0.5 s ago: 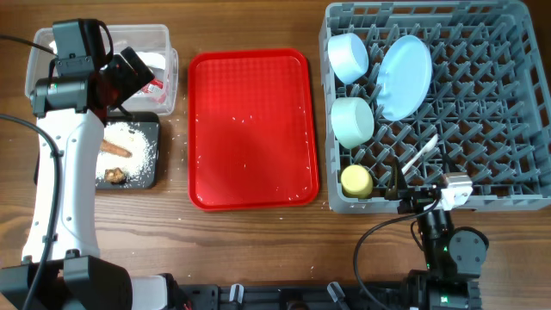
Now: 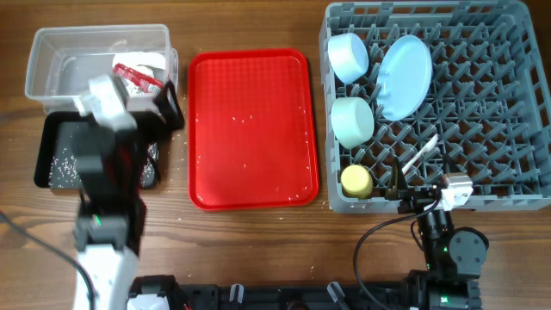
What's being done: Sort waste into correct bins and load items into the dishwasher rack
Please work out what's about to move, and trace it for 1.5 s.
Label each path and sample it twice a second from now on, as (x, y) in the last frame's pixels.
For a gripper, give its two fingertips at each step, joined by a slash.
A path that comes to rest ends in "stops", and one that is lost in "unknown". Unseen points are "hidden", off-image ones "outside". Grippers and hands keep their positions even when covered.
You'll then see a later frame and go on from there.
robot's left gripper: (126, 97)/(170, 87) (146, 157)/(188, 156) (149, 164)/(190, 163) (149, 164)/(190, 163)

